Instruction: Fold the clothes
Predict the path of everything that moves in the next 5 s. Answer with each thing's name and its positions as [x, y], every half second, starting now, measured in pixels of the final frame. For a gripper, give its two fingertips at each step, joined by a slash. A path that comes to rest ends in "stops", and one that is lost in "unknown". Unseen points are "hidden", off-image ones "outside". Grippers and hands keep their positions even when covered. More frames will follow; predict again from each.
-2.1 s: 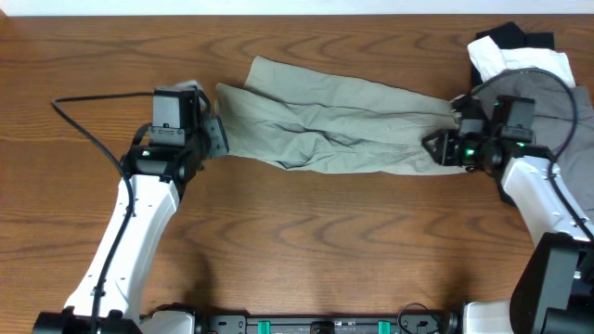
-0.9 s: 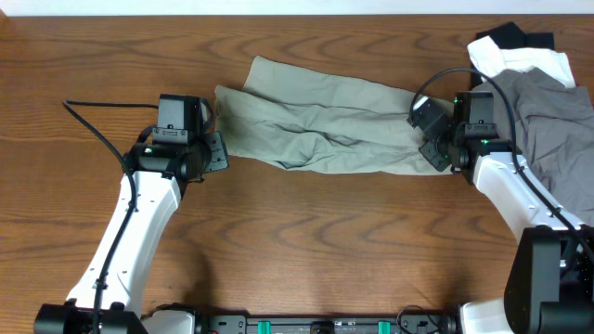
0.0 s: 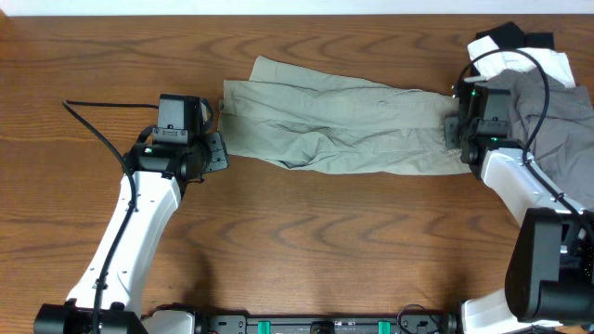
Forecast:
khaki green shorts: [335, 123] [335, 123] [335, 123] [336, 125] [330, 136] [321, 147] [322, 148] [323, 152] [326, 165] stops
robot's left gripper: [201, 153]/[222, 149] [219, 133]/[235, 130] [245, 132]/[259, 131] [252, 150]/[265, 149] [246, 186]/[260, 184] [235, 196]/[247, 192] [236, 195]/[247, 192] [235, 196]/[247, 192] [232, 201]/[244, 198] stops
robot's right gripper: [458, 121]/[472, 119] [439, 142]/[444, 142] [432, 153]/[437, 152] [430, 167]/[436, 167] [427, 202]/[433, 203] [415, 199]/[421, 200] [412, 144]/[416, 144] [406, 160]/[409, 160] [409, 185]/[410, 185] [400, 149]/[406, 147] [348, 178]/[357, 162]

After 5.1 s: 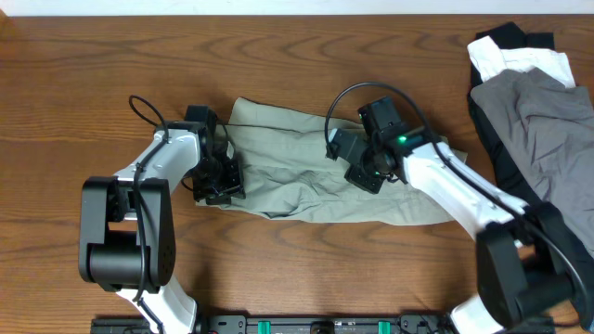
robot's left gripper: [232, 201]/[244, 197] [232, 201]/[244, 197] [232, 201]/[244, 197] [232, 201]/[244, 197] [232, 200]/[244, 196] [227, 184]/[240, 181] [218, 171]/[232, 168] [214, 162]/[226, 159] [222, 168]/[223, 168] [217, 114]/[219, 113] [212, 128]/[233, 121]
robot's right gripper: [349, 180]/[357, 163] [363, 151]/[363, 151] [364, 104]/[370, 100] [381, 121]/[391, 114] [380, 163]/[386, 161] [377, 175]/[383, 173] stops

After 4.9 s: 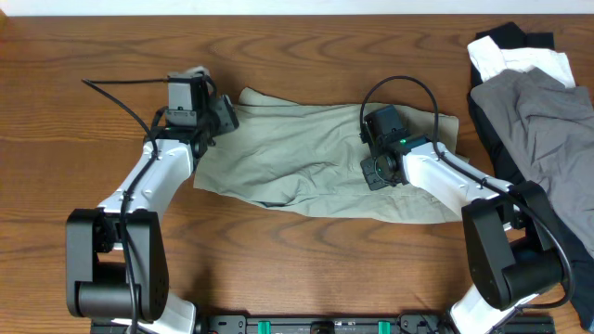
robot's left gripper: [210, 117]/[232, 110] [228, 132]/[234, 130] [245, 114]/[255, 114] [244, 120]/[254, 119] [243, 132]/[259, 132] [260, 153]/[275, 155] stops
robot's right gripper: [377, 175]/[383, 173] [377, 175]/[383, 173] [377, 176]/[383, 174] [377, 176]/[385, 174] [411, 142]/[454, 152] [429, 131]/[468, 144] [423, 134]/[426, 135] [451, 153]/[451, 153] [462, 165]/[464, 166] [460, 163]/[470, 168] [449, 177]/[481, 193]

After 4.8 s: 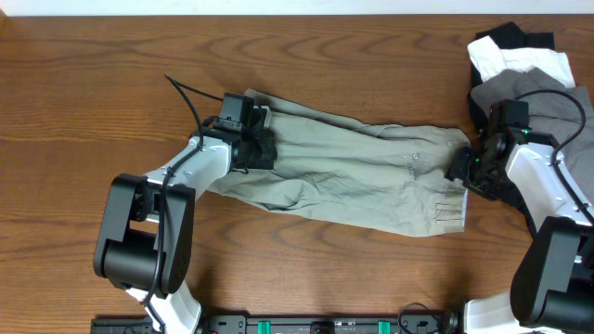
khaki green shorts: [334, 167] [334, 167] [334, 167] [334, 162] [336, 153] [337, 144] [322, 145] [311, 143] [309, 143] [307, 142] [304, 143]
robot's left gripper: [261, 155]/[276, 156] [261, 155]/[276, 156] [261, 156]/[276, 157] [260, 158]/[274, 159] [258, 144]/[274, 146] [247, 159]/[258, 160] [221, 163]/[231, 162] [217, 164]/[227, 162] [226, 165]/[227, 164] [237, 169]/[238, 169] [248, 171]/[248, 171]
robot's right gripper: [448, 175]/[476, 190] [444, 187]/[474, 203] [444, 183]/[454, 188] [447, 182]/[447, 182] [480, 146]/[480, 146] [414, 100]/[414, 100] [349, 107]/[349, 107] [338, 100]/[338, 100] [343, 101]/[343, 101] [325, 95]/[325, 95] [283, 120]/[283, 120]

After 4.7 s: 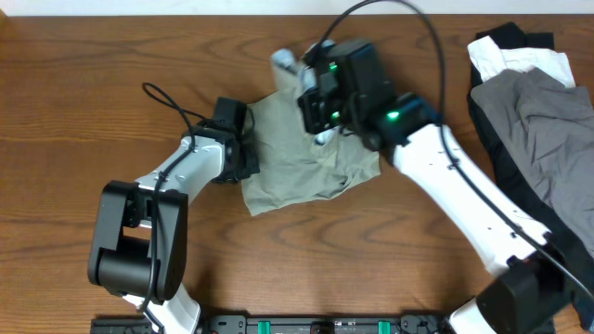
khaki green shorts: [305, 142] [303, 143] [300, 145] [294, 148] [287, 149] [280, 152] [278, 154] stops
robot's left gripper: [245, 171]/[246, 171] [248, 171]/[249, 171] [247, 171]/[249, 171] [239, 172]/[242, 172] [221, 158]/[226, 157] [201, 149]/[208, 147] [197, 158]/[215, 153] [213, 166]/[237, 159] [228, 179]/[246, 175] [225, 185]/[244, 180] [225, 192]/[239, 188]
robot's right gripper: [298, 104]/[298, 104] [270, 126]/[270, 126] [258, 132]/[258, 132] [256, 133]/[256, 133] [253, 132]/[253, 132] [236, 138]/[242, 134] [242, 150]/[257, 135] [311, 134]/[332, 126] [323, 136]/[334, 132] [327, 162]/[330, 161] [334, 147]/[342, 145]

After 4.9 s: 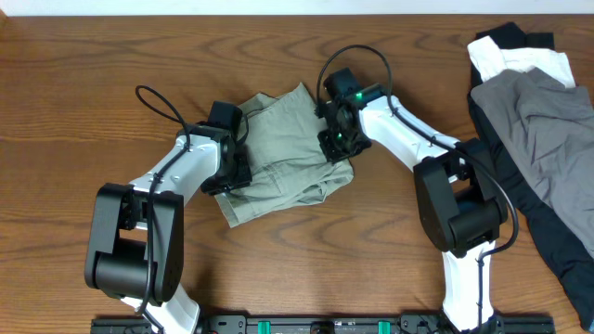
khaki green shorts: [278, 156] [273, 160] [268, 164] [264, 168] [267, 176] [269, 181] [269, 181] [262, 177] [226, 156] [190, 135] [157, 120]
robot's left gripper: [225, 188]/[240, 185] [213, 147]/[235, 143] [213, 122]/[234, 120] [203, 156]/[221, 154] [207, 184]/[218, 181] [194, 160]/[225, 152] [211, 160]/[247, 162] [212, 158]/[247, 163] [242, 165]/[243, 165] [209, 151]/[210, 151] [110, 124]/[111, 124]
robot's right gripper: [330, 155]/[337, 153] [335, 118]/[345, 115] [310, 156]/[320, 153] [302, 172]/[309, 169] [310, 134]/[320, 129] [309, 129]/[325, 121] [311, 116]/[328, 108] [312, 118]/[329, 110] [312, 120]/[330, 111] [326, 115]/[343, 108] [347, 104]/[366, 97]

